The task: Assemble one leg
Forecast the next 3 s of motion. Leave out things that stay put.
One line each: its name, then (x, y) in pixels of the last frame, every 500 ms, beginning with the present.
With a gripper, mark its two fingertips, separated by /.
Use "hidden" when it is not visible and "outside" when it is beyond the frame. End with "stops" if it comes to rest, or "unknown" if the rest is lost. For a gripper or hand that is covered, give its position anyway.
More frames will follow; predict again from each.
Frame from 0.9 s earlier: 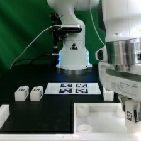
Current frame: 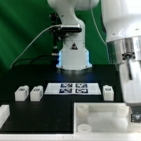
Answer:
white table leg with tags: (136, 116) (136, 116) (136, 116) (135, 116) (135, 116) (133, 116) (132, 116)
gripper: (138, 112)/(138, 119) (130, 111)/outside (123, 111)/outside (131, 111)/outside (135, 111)/(140, 116) (136, 111)/(135, 117) (136, 108)/(134, 118)

